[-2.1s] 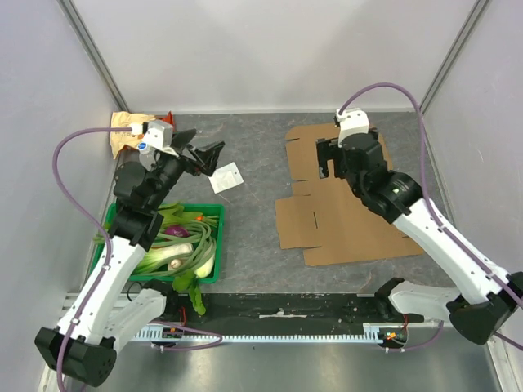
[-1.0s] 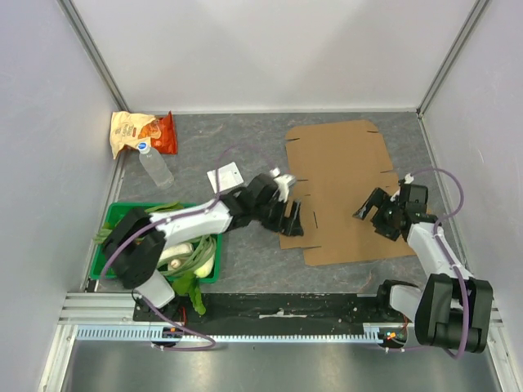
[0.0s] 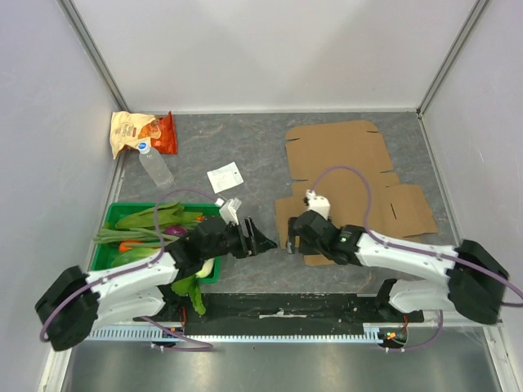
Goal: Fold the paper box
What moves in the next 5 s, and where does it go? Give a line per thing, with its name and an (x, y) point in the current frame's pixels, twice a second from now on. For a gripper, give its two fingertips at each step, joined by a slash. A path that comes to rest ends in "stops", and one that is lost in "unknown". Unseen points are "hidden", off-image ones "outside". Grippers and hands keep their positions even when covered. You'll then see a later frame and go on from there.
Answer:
brown cardboard box blank: (347, 194) (347, 194) (347, 194) (349, 191) (347, 187) (338, 178) (328, 167) (315, 145) (303, 123) (293, 114) (302, 185)
robot's left gripper: (263, 247)/(275, 245) (280, 262)/(291, 251) (300, 250)/(305, 238) (300, 239)/(302, 233) (298, 233)/(298, 233) (289, 208)/(289, 208) (278, 190)/(278, 190) (278, 184)/(278, 184) (272, 180)/(274, 179) (236, 159)/(247, 170) (227, 152)/(243, 169)
robot's right gripper: (288, 243)/(310, 242) (319, 224)/(340, 231) (327, 223)/(349, 229) (336, 221)/(358, 227) (333, 226)/(357, 230) (317, 225)/(342, 218) (295, 232)/(317, 212) (303, 222)/(321, 206) (320, 199)/(320, 199) (348, 143)/(348, 143) (347, 177)/(347, 177)

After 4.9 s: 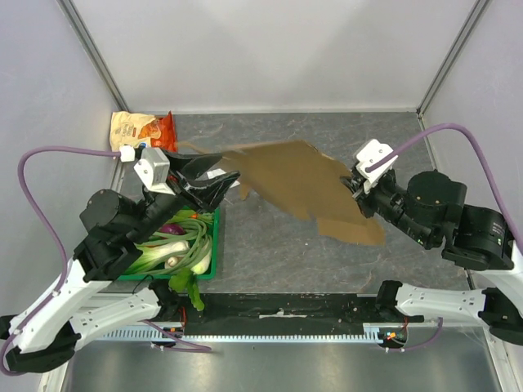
brown cardboard box blank: (300, 184) (320, 198) (317, 198) (320, 182) (327, 121) (297, 157) (290, 205) (285, 212) (286, 212) (284, 209) (267, 188)
robot's left gripper: (225, 154)/(240, 170) (265, 136)/(281, 164) (265, 125)/(279, 160) (291, 138)/(291, 138) (286, 87)/(286, 87) (272, 108)/(272, 108) (252, 145)/(252, 145) (251, 150)/(251, 150) (253, 149)/(253, 149) (251, 145)/(254, 147) (241, 102)/(252, 108)
robot's right gripper: (342, 175)/(342, 175) (358, 182)/(358, 182) (355, 182)/(355, 182) (355, 175)/(373, 166) (343, 139)/(384, 128) (392, 121)/(437, 109) (314, 147)/(341, 129) (326, 143)/(340, 127) (323, 147)/(333, 131) (318, 145)/(318, 145) (316, 139)/(316, 139)

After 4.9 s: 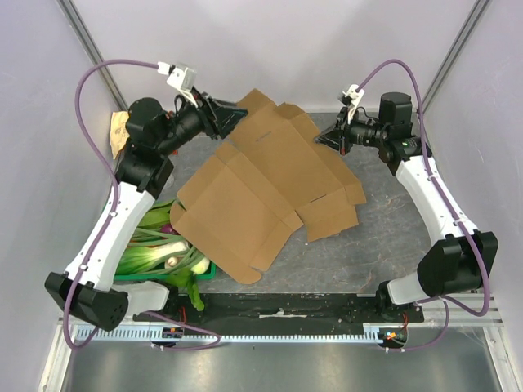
brown cardboard box blank: (266, 188) (268, 192) (272, 197) (274, 198) (274, 198) (274, 197) (275, 198) (310, 213) (302, 237) (301, 242) (301, 246)
robot's left gripper: (238, 105)/(248, 111) (296, 100)/(297, 100) (304, 134)/(304, 134) (262, 150)/(277, 158) (227, 159)/(245, 165) (229, 148)/(246, 159) (244, 163)/(246, 164) (271, 181)/(271, 181) (274, 195)/(279, 196) (261, 198)/(268, 201) (268, 169)/(278, 175)
robot's right gripper: (316, 138)/(316, 138) (318, 141)/(318, 141) (320, 142)/(320, 142) (320, 141)/(320, 141) (320, 141)/(320, 141) (319, 142)/(319, 142) (320, 140)/(320, 140) (320, 138)/(320, 138) (305, 169)/(305, 169) (305, 176)/(305, 176) (305, 177)/(305, 177)

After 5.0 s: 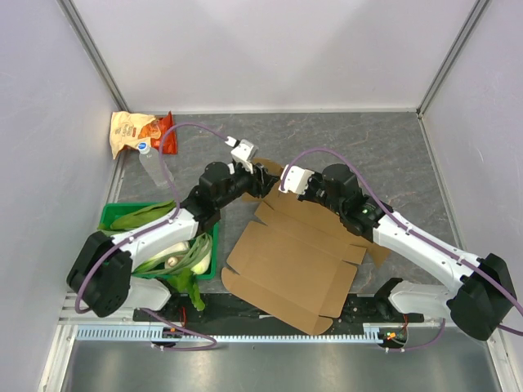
brown cardboard box blank: (301, 247) (298, 242) (296, 238) (294, 239) (295, 239) (305, 234) (316, 228) (323, 223) (324, 219) (329, 221) (331, 224)
robot's left gripper: (269, 170)/(279, 176) (279, 175)/(279, 175) (275, 168)/(275, 168) (272, 173)/(272, 173) (274, 174)/(274, 174) (271, 178)/(273, 178) (233, 169)/(249, 173) (236, 174)/(254, 177) (252, 170)/(253, 170) (268, 181)/(268, 181) (281, 197)/(281, 197)
robot's right gripper: (305, 177)/(305, 177) (304, 181)/(311, 169) (307, 169)/(324, 176) (307, 173)/(308, 183) (310, 171)/(310, 180) (312, 179)/(312, 179) (330, 175)/(330, 175) (326, 167)/(326, 167) (323, 165)/(323, 165) (327, 163)/(327, 163) (329, 174)/(329, 174)

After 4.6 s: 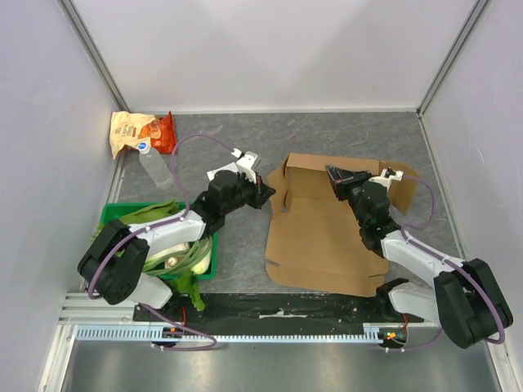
brown cardboard box blank: (331, 222) (331, 224) (330, 227) (330, 227) (330, 227) (329, 227) (327, 226) (325, 224) (324, 223) (321, 225) (318, 223)
robot's left gripper: (275, 190)/(275, 190) (280, 200)/(280, 200) (282, 203)/(287, 205) (247, 177)/(261, 181) (275, 187)/(285, 197) (289, 186)/(294, 191) (288, 179)/(293, 182) (288, 174)/(293, 177) (292, 167)/(292, 167) (281, 180)/(291, 185) (282, 178)/(282, 178)
robot's right gripper: (328, 166)/(328, 166) (331, 179)/(331, 179) (330, 180)/(330, 180) (330, 180)/(330, 180) (330, 181)/(330, 181) (330, 180)/(330, 180) (329, 180)/(329, 180) (327, 179)/(327, 179) (330, 176)/(330, 176) (322, 179)/(322, 179) (320, 177)/(320, 177)

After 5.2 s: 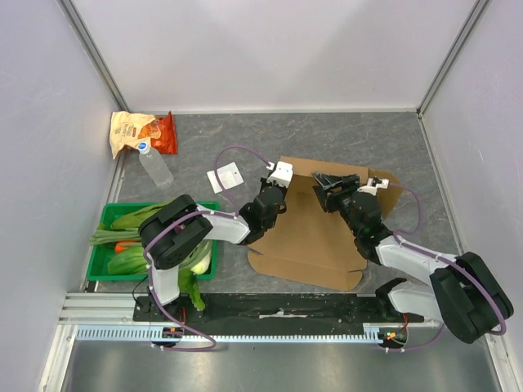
brown cardboard box blank: (315, 222) (299, 222) (295, 222) (292, 220) (292, 219) (293, 219) (291, 219) (291, 213) (291, 212) (291, 204) (288, 194)
robot's left gripper: (278, 177)/(278, 177) (255, 180)/(255, 180) (250, 181)/(250, 181) (247, 182)/(247, 182) (247, 182)/(247, 182) (245, 181)/(245, 181) (245, 181)/(245, 181) (243, 167)/(243, 167) (242, 170)/(242, 170) (234, 165)/(234, 165) (229, 161)/(229, 161)
robot's right gripper: (314, 174)/(315, 185) (314, 188)/(337, 191) (323, 171)/(345, 172) (325, 171)/(335, 174) (322, 170)/(327, 172) (321, 165)/(323, 168) (351, 174)/(366, 176) (345, 191)/(358, 191) (339, 187)/(353, 188) (344, 188)/(368, 194) (365, 183)/(377, 196)

